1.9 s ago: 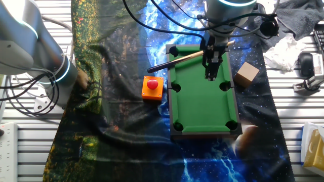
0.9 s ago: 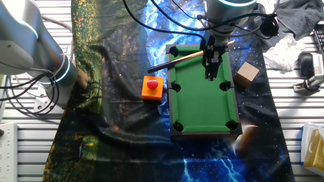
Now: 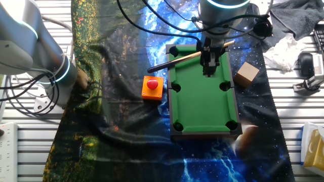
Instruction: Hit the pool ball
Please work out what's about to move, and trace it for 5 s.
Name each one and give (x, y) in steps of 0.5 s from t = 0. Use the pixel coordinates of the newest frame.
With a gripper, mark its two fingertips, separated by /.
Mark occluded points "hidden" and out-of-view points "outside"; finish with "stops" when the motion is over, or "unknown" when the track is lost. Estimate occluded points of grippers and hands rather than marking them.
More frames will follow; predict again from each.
gripper: (204, 57)/(206, 73) (205, 64)/(205, 67) (206, 66)/(206, 66) (205, 66)/(205, 66) (206, 66)/(206, 66) (205, 64)/(205, 64) (207, 59)/(207, 59) stops

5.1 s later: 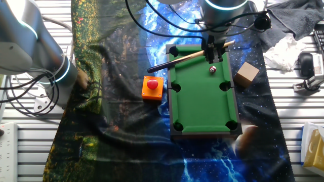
wooden pool cue with black handle: (191, 57) (191, 57) (191, 57) (191, 57) (191, 57) (191, 57) (191, 57) (191, 56) (192, 57) (195, 62) (194, 66)
gripper: (207, 60)/(207, 60) (207, 60)/(207, 60) (204, 57)/(204, 57) (201, 50)/(201, 50) (197, 48)/(199, 53) (192, 47)/(199, 59) (191, 50)/(198, 62) (192, 52)/(197, 60) (195, 55)/(196, 58) (199, 59)/(201, 62) (199, 63)/(201, 66)

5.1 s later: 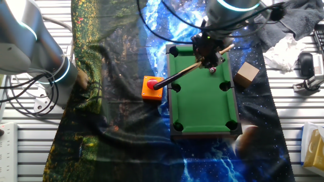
wooden pool cue with black handle: (194, 67) (191, 69) (187, 73) (187, 72) (187, 72) (187, 71) (187, 72) (187, 72) (187, 74) (186, 82) (188, 94)
gripper: (198, 64)/(201, 66) (195, 66)/(198, 69) (192, 69)/(194, 72) (192, 69)/(194, 72) (193, 69)/(195, 72) (192, 69)/(194, 72) (192, 69)/(193, 72) (193, 69)/(194, 72) (192, 70)/(194, 73) (190, 80)/(192, 82) (187, 91)/(190, 94)

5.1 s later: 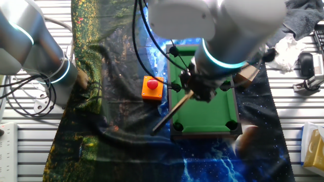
wooden pool cue with black handle: (188, 96) (189, 99) (190, 102) (187, 100) (189, 100) (191, 101) (191, 93) (192, 84) (193, 70) (194, 67) (194, 67)
gripper: (188, 93)/(191, 96) (190, 100)/(193, 103) (189, 101)/(192, 103) (186, 99)/(189, 101) (187, 98)/(190, 101) (191, 99)/(193, 102) (192, 95)/(194, 98) (196, 81)/(197, 85) (198, 67)/(199, 70) stops

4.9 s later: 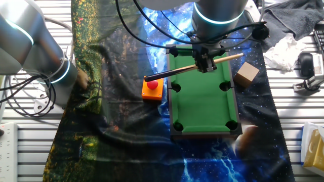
wooden pool cue with black handle: (194, 67) (194, 67) (194, 68) (194, 68) (194, 68) (193, 67) (192, 58) (191, 49) (189, 47) (189, 50) (188, 51)
gripper: (198, 65)/(199, 68) (197, 65)/(199, 68) (197, 65)/(199, 68) (197, 65)/(199, 68) (197, 65)/(199, 68) (197, 64)/(199, 67) (196, 56)/(198, 59) (195, 48)/(196, 51) (192, 46)/(193, 49) (191, 49)/(193, 52) (191, 50)/(193, 53)

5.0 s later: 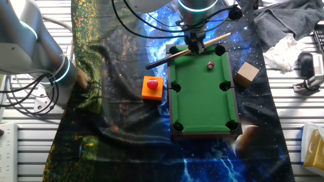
gripper: (191, 50)/(193, 53) (191, 53)/(192, 56) (190, 54)/(191, 56) (190, 54)/(191, 57) (189, 54)/(191, 58) (187, 50)/(193, 61) (187, 50)/(194, 62) (187, 50)/(194, 62) (186, 43)/(194, 56) (187, 43)/(191, 50) (189, 47)/(189, 47)

